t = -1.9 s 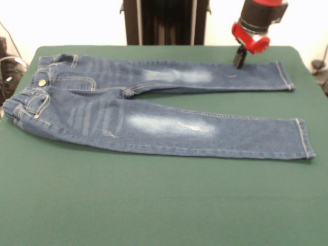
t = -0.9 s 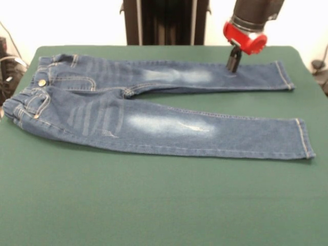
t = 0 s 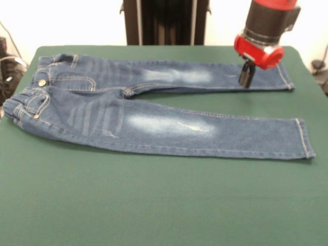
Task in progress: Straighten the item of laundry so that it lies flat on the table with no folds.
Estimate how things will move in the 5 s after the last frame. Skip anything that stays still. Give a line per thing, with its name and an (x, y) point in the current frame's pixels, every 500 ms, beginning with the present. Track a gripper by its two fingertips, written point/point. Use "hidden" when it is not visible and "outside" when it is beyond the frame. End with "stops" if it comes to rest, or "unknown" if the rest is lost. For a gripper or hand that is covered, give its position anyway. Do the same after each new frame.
gripper: (240, 87)/(240, 87) (227, 99)/(227, 99) (220, 88)/(220, 88) (233, 78)/(233, 78) (233, 79)/(233, 79) (225, 84)/(225, 84) (223, 85)/(223, 85) (225, 85)/(225, 85) (231, 85)/(231, 85) (239, 81)/(239, 81) (254, 74)/(254, 74)

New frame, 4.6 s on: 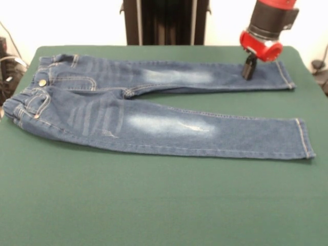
gripper: (241, 80)/(241, 80) (256, 73)/(256, 73) (238, 76)/(238, 76) (189, 80)/(189, 80) (179, 75)/(179, 75) (157, 80)/(157, 80) (116, 94)/(116, 94) (108, 107)/(108, 107) (109, 111)/(109, 111) (91, 115)/(91, 115) (90, 116)/(90, 116)

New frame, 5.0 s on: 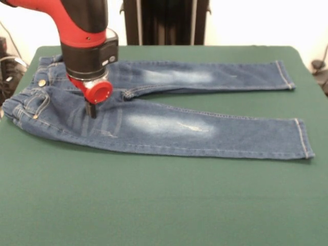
blue denim jeans: (150, 107) (150, 107) (150, 107) (150, 107) (150, 107) (150, 107) (150, 107) (150, 107) (150, 107) (149, 107) (141, 109)
gripper: (90, 116)/(90, 116) (87, 115)/(87, 115) (66, 94)/(66, 94) (57, 92)/(57, 92) (63, 102)/(63, 102) (65, 116)/(65, 116) (64, 117)/(64, 117) (64, 117)/(64, 117) (64, 117)/(64, 117) (62, 119)/(62, 119) (46, 119)/(46, 119)

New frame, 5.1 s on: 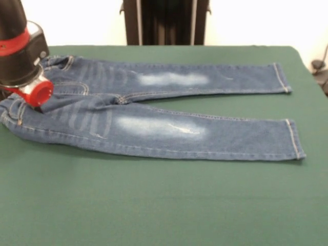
gripper: (41, 117)/(41, 117) (23, 111)/(23, 111) (20, 116)/(20, 116) (13, 121)/(13, 121) (5, 121)/(5, 121) (8, 123)/(8, 123) (11, 125)/(11, 125) (22, 137)/(22, 137) (21, 142)/(21, 142) (10, 134)/(10, 134) outside

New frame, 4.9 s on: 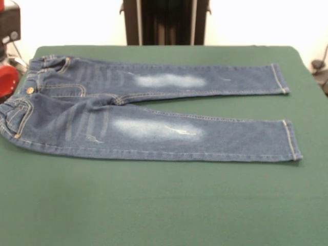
gripper: outside outside outside (14, 117)/(14, 117) (21, 87)/(21, 87) (11, 69)/(11, 69) (22, 77)/(22, 77) (39, 77)/(39, 77) (50, 73)/(50, 73) (54, 78)/(54, 78) (53, 81)/(53, 81)

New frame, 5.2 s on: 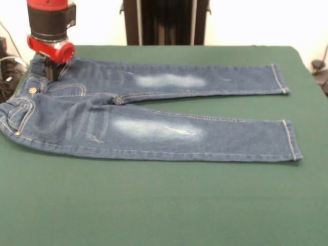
blue denim jeans: (134, 111) (134, 110) (132, 106) (131, 103) stops
gripper: (52, 81)/(52, 81) (51, 77)/(51, 77) (49, 58)/(49, 58) (52, 54)/(52, 54) (51, 52)/(51, 52) (53, 47)/(53, 47) (59, 52)/(59, 52) (57, 64)/(57, 64) (51, 75)/(51, 75) (56, 90)/(56, 90) (70, 105)/(70, 105)

